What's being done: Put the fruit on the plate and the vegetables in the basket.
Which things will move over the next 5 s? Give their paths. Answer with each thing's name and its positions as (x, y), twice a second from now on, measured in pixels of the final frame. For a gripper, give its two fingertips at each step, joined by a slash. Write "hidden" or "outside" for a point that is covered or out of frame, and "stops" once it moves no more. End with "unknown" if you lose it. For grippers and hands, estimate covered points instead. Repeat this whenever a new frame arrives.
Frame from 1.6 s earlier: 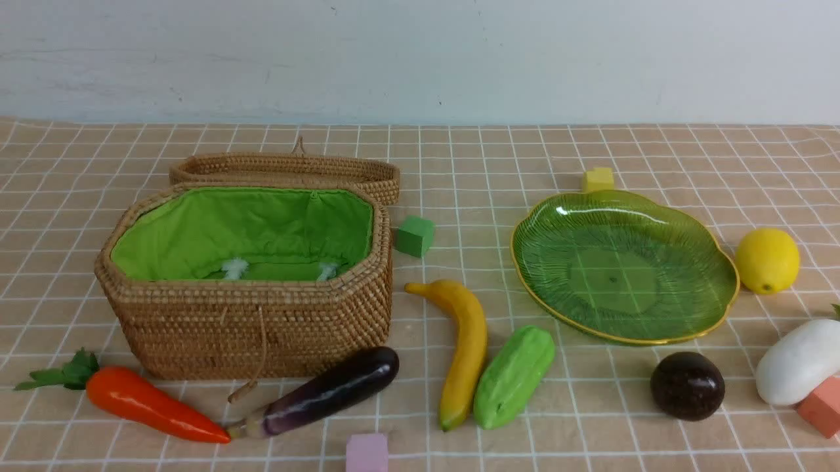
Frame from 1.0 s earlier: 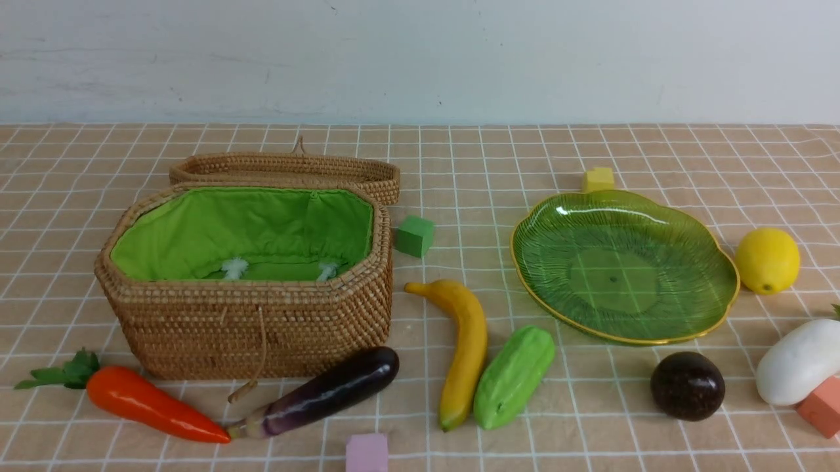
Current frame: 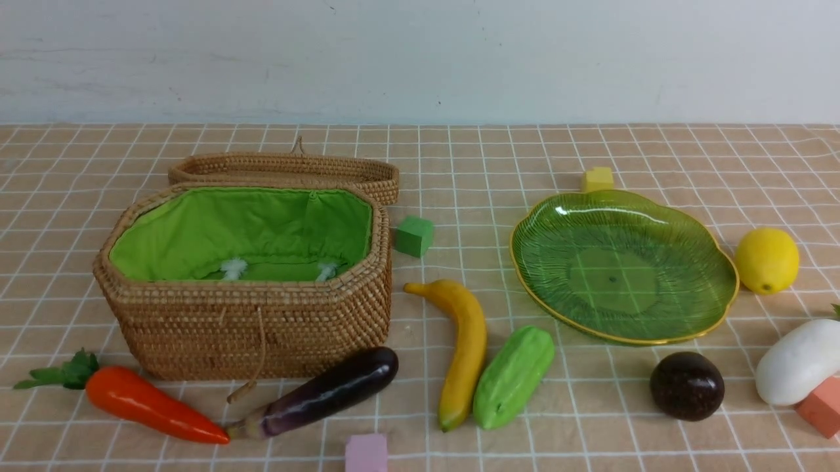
orange carrot: (138, 400) (138, 400) (138, 400) (138, 400) (138, 400) (135, 404) (118, 423) (106, 403) (135, 251) (240, 231) (269, 279)
robot's left gripper: outside (84, 409)/(84, 409) (147, 425)/(147, 425) (192, 463)/(192, 464) (146, 408)/(148, 449) (180, 394)/(151, 454) (187, 413)/(161, 462) (160, 452)/outside (226, 169)/(232, 202) (293, 170)/(297, 222) (256, 242)/(291, 266)

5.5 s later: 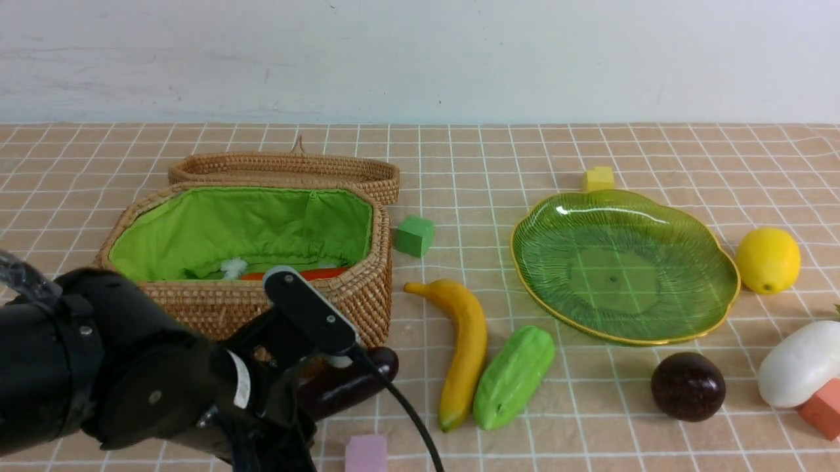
purple eggplant: (322, 393) (332, 389) (336, 380) (334, 338) (247, 206) (232, 261) (241, 269) stops
green gourd: (514, 376) (514, 376) (514, 376) (514, 376) (514, 376) (514, 376) (514, 376) (516, 377) (524, 382) (532, 387) (501, 271)
robot's left gripper: (286, 427)/(303, 448) (300, 399)/(322, 442) (301, 418)/(314, 447) (269, 363)/(283, 395) (159, 160)/(177, 196) (162, 179)/(197, 249) (240, 209)/(241, 209) (106, 345)/(106, 345) (67, 393)/(67, 393) (64, 385)/(64, 385) (83, 411)/(83, 411)
robot's right gripper: outside outside outside outside outside outside (715, 324)/(724, 319) (552, 328)/(561, 327) (493, 355)/(555, 366) (504, 377)/(550, 384) (464, 268)/(515, 268)

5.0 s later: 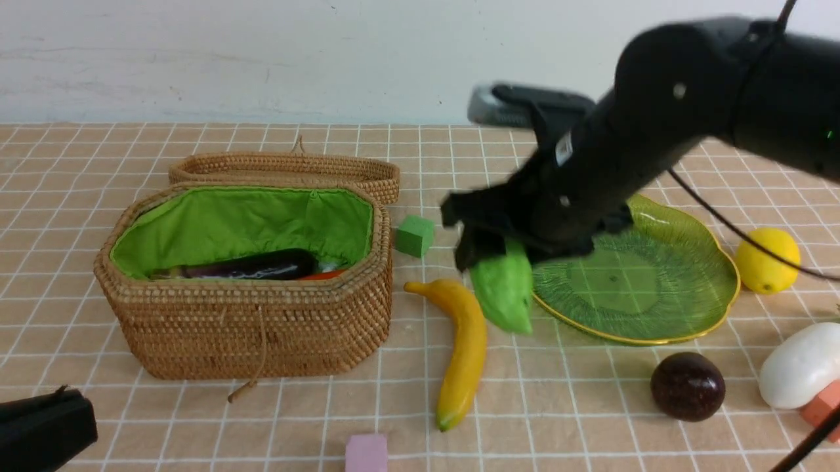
green gourd: (501, 271) (273, 181) hidden hidden hidden hidden hidden hidden hidden hidden hidden
yellow banana: (462, 347) (462, 347) (462, 347) (472, 330) (482, 312) (540, 284) (630, 248) (628, 259) (628, 266) (629, 271) (631, 273)
dark purple round fruit: (688, 385) (688, 385) (688, 385) (688, 385) (688, 385) (688, 385) (688, 385) (688, 385) (694, 388) (706, 392) (659, 299)
robot's left gripper: (83, 411)/(83, 411) (91, 424)/(91, 424) (91, 424)/(92, 425) (91, 422)/(92, 422) (92, 422)/(92, 423) (88, 401)/(88, 402) (87, 404)/(88, 405) (87, 407)/(88, 409) (87, 414)/(89, 417) (90, 420)/(92, 423) (83, 377)/(86, 381)
robot's right gripper: (464, 268)/(515, 268) (239, 187)/(277, 159) (332, 158)/(376, 130) (458, 314)/(500, 306) (462, 337)/(491, 333) (573, 194)/(604, 195) (580, 213)/(640, 219) (695, 281)/(718, 281) (651, 385)/(725, 383) (652, 414)/(714, 412) (597, 250)/(652, 252)

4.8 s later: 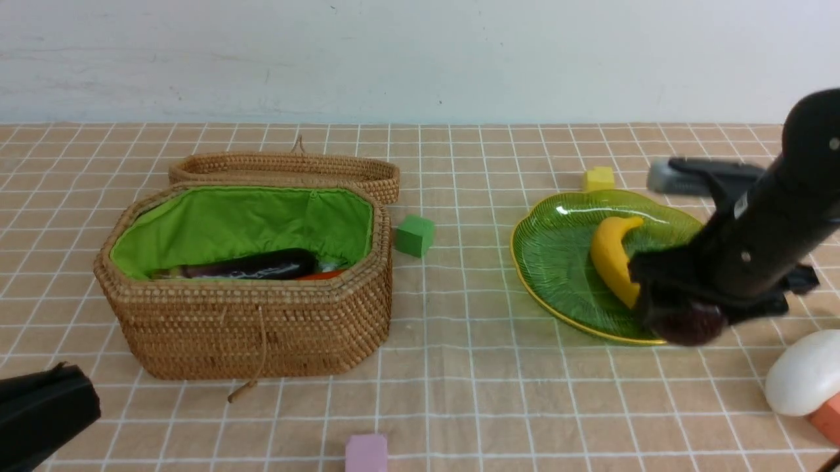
dark purple round fruit: (689, 313) (600, 269) (581, 262) (573, 261) (566, 260) stops
white radish: (810, 371) (810, 371) (812, 371) (814, 371) (802, 358) (582, 160) (310, 150) (257, 213) (294, 241) stops
robot's left gripper: (86, 391)/(89, 395) (84, 382)/(88, 387) (84, 383)/(89, 388) (85, 383)/(89, 389) (85, 387)/(91, 394) (80, 404)/(86, 411) (2, 350)/(10, 353) (0, 338)/(9, 341) (14, 270)/(22, 276) (21, 284)/(28, 290) (26, 308)/(34, 313)
robot's right gripper: (639, 322)/(702, 324) (564, 241)/(623, 237) (743, 241)/(785, 240) (829, 319)/outside (780, 357)/(835, 383) (668, 175)/(720, 184) (200, 154)/(238, 116) (258, 192)/(303, 138) (728, 44)/(746, 40) (775, 231)/outside (736, 251)/(793, 274)

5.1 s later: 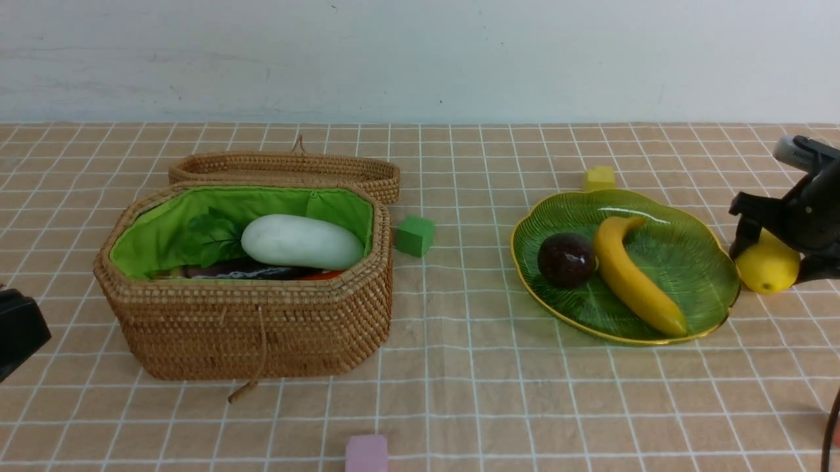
yellow lemon: (768, 260) (732, 263) (696, 267) (683, 267) (677, 267) stops
robot's left gripper: (27, 310)/(35, 315) (28, 313)/(36, 318) (28, 313)/(36, 318) outside (37, 444)/(45, 453) (36, 446)/(45, 456) (36, 446)/(46, 457) (35, 446)/(47, 458) (35, 446)/(47, 459) (24, 439)/(24, 440) outside
robot's right gripper: (735, 254)/(790, 277) (744, 208)/(803, 220) (641, 259)/(701, 261) (772, 195)/(810, 194) outside outside outside outside stops

